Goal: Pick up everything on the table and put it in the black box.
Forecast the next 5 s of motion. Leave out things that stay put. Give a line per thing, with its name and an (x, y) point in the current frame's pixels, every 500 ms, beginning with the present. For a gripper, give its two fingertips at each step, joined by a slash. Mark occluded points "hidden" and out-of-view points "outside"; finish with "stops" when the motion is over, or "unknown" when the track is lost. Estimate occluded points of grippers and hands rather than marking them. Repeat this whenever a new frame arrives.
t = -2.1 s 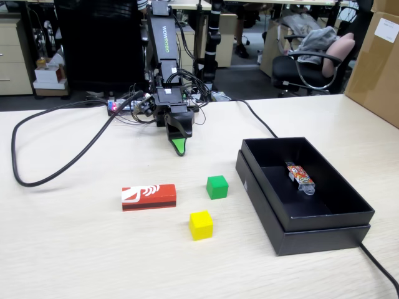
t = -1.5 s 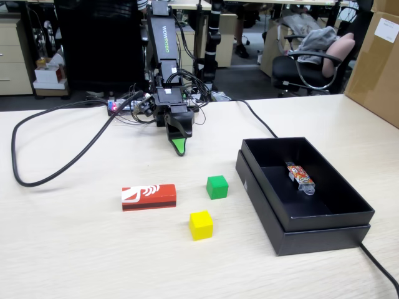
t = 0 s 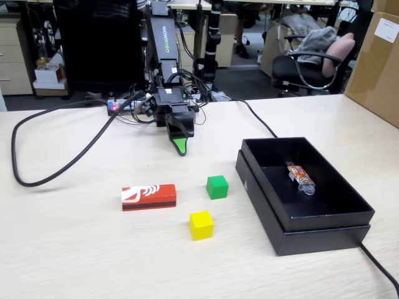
green cube: (218, 188) (218, 188) (218, 188) (218, 188) (216, 187) (222, 146) (250, 104) (269, 134) (262, 149) (275, 171) (275, 171)
black robot gripper: (183, 155)/(190, 136) (190, 138)/(199, 135) (203, 156)/(215, 167) (209, 175)/(221, 190) (212, 186)/(222, 201) (219, 149)/(229, 156) (243, 110)/(261, 110) (261, 136)/(280, 141) (257, 144)/(274, 150) (254, 120)/(278, 116) (176, 155)/(180, 165)

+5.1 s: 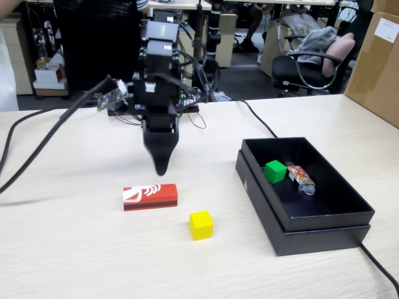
red and white carton: (150, 197) (150, 197) (184, 164) (218, 131) (249, 112) (271, 146) (281, 151) (278, 158) (276, 163) stops
black robot gripper: (160, 162)/(161, 175) (150, 188)/(148, 204) (180, 159)/(183, 172) (209, 130)/(217, 140) (238, 114)/(250, 121) (260, 148)/(274, 157) (270, 152)/(285, 161) (265, 157)/(286, 170) (234, 154)/(256, 163) (197, 174)/(205, 185) (193, 204)/(198, 221)

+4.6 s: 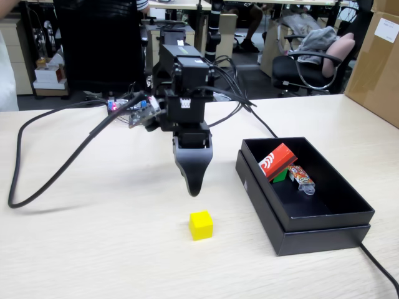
red and white carton: (276, 163) (276, 163) (276, 163) (276, 163) (276, 163) (276, 163) (280, 178) (284, 193) stops
yellow cube: (201, 226) (201, 226) (201, 226) (199, 212) (257, 107) (269, 133) (263, 148) (258, 163) (257, 166) stops
black robot gripper: (190, 183)/(195, 196) (194, 210)/(198, 227) (198, 227)/(204, 242) (198, 214)/(201, 226) (251, 111)/(267, 115) (261, 136)/(277, 143) (234, 149)/(251, 154) (207, 162)/(225, 166) (185, 155)/(201, 152) (178, 152)/(193, 140) (180, 154)/(193, 136)

